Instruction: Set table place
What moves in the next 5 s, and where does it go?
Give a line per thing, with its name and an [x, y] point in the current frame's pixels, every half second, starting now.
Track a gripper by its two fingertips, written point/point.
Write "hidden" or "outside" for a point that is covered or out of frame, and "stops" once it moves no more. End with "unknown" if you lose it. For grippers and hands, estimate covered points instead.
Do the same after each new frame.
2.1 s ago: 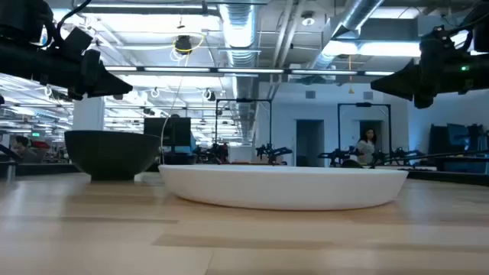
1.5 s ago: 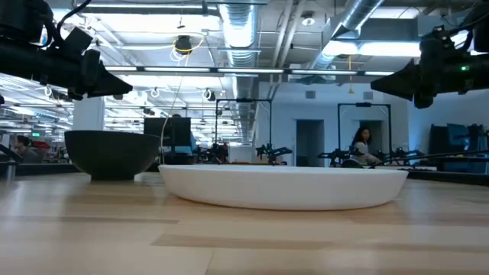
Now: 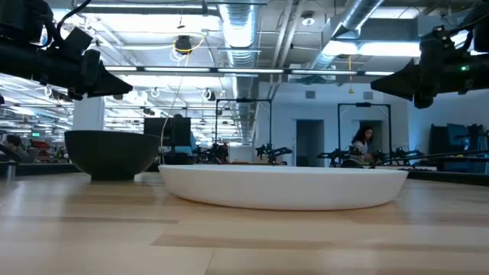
robot's left gripper: [129, 93]/[132, 91] [129, 93]/[132, 91] [129, 92]/[132, 91] [129, 92]/[132, 91] [129, 92]/[132, 91] [129, 92]/[132, 90] [129, 90]/[132, 89] [132, 84]/[134, 82] [135, 74]/[136, 73] [136, 71]/[136, 69] [137, 69]/[135, 66]
robot's right gripper: [372, 86]/[372, 88] [372, 86]/[372, 88] [372, 86]/[372, 88] [372, 86]/[372, 88] [372, 86]/[372, 88] [372, 86]/[372, 88] [372, 85]/[372, 88] [372, 73]/[374, 82] stops

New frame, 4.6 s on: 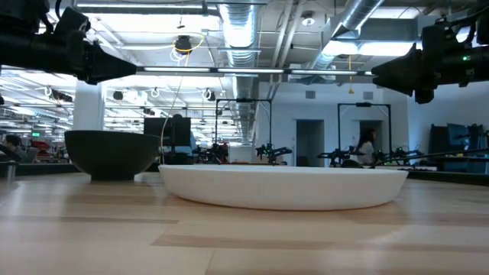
dark bowl: [112, 154] [112, 154] [112, 154] [112, 154] [112, 154] [112, 154] [111, 154] [117, 150] [168, 120] [219, 90] [250, 96]
robot's left gripper: [136, 71]/[136, 69] [137, 70]/[135, 65] [132, 71]/[137, 65] [145, 74]/[150, 71] [127, 115]/[132, 116] [114, 144]/[117, 148] [107, 160]/[107, 163] [112, 160]/[112, 160] [185, 111]/[185, 111] [226, 84]/[226, 84] [259, 113]/[259, 113]
robot's right gripper: [372, 72]/[374, 81] [372, 72]/[374, 81] [372, 72]/[374, 81] [372, 72]/[374, 81] [372, 71]/[374, 81] [372, 71]/[374, 81] [372, 71]/[374, 81] [372, 71]/[374, 82] [372, 72]/[374, 82] [372, 72]/[374, 82] [373, 85]/[375, 94]

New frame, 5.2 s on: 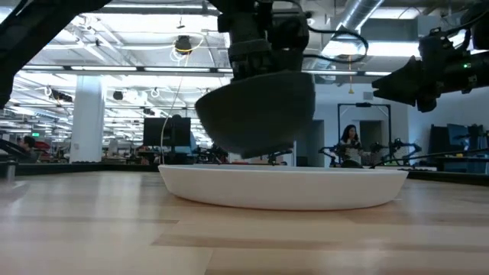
dark bowl: [257, 114] [261, 127] [265, 140] [271, 147] [276, 145] [276, 145] [274, 143] [272, 147] stops
robot's left gripper: [256, 133]/[256, 133] [261, 151]/[261, 151] [256, 164]/[256, 164] [261, 161]/[262, 160] [267, 160]/[267, 159] [263, 160]/[264, 159] [261, 160]/[262, 159] [259, 162]/[262, 155] [251, 165]/[257, 152] [253, 148]/[259, 136] [264, 83]/[268, 75]

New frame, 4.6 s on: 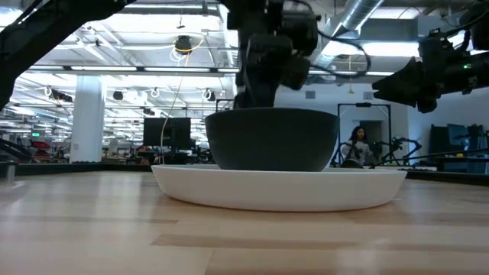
robot's left gripper: [253, 136]/[260, 122] [269, 65]/[273, 56] outside outside outside [166, 36]/[173, 27] [142, 56]/[147, 48] [142, 62]/[146, 56] [142, 67]/[145, 60] [143, 68]/[143, 62] [143, 67]/[142, 64]
robot's right gripper: [373, 88]/[375, 96] [373, 87]/[375, 96] [373, 88]/[375, 97] [373, 87]/[375, 98] [373, 90]/[375, 100] [372, 89]/[375, 99] [377, 102]/[386, 114] [377, 115]/[394, 123] [359, 135]/[379, 142] [350, 138]/[370, 147] [356, 159]/[377, 166]

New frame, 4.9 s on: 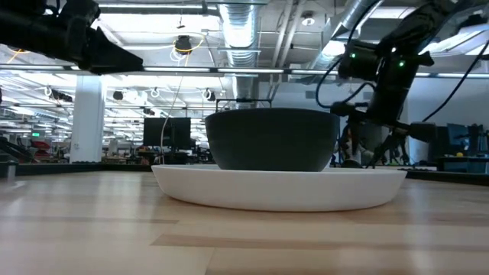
robot's left gripper: [143, 68]/[142, 64] [142, 71]/[141, 69] [142, 72]/[141, 70] [142, 71]/[141, 70] [142, 72]/[140, 71] [142, 74]/[140, 73] [142, 74]/[140, 73] [141, 75]/[140, 73] [138, 84]/[136, 81] stops
robot's right gripper: [354, 154]/[376, 162] [360, 171]/[382, 178] [363, 173]/[384, 180] [364, 161]/[386, 165] [362, 177]/[385, 179] [359, 180]/[382, 180] [358, 180]/[381, 180] [357, 179]/[380, 180] [362, 179]/[384, 179] [363, 179]/[382, 179] [369, 179]/[374, 179]

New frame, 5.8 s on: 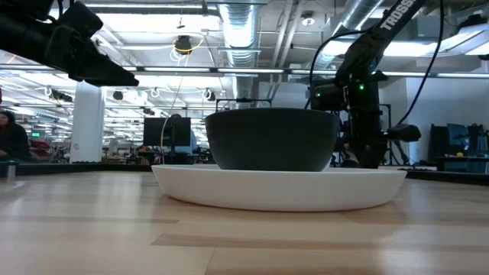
red-handled metal utensil: hidden [377, 168] [422, 158] [454, 178] [451, 199] stops
robot's right gripper: [369, 179]/[372, 178] [363, 166]/[365, 166] [392, 162]/[396, 163] [413, 177]/[417, 177] [412, 188]/[419, 188] [408, 188]/[420, 189] [405, 189]/[418, 190] [411, 189]/[423, 190] stops

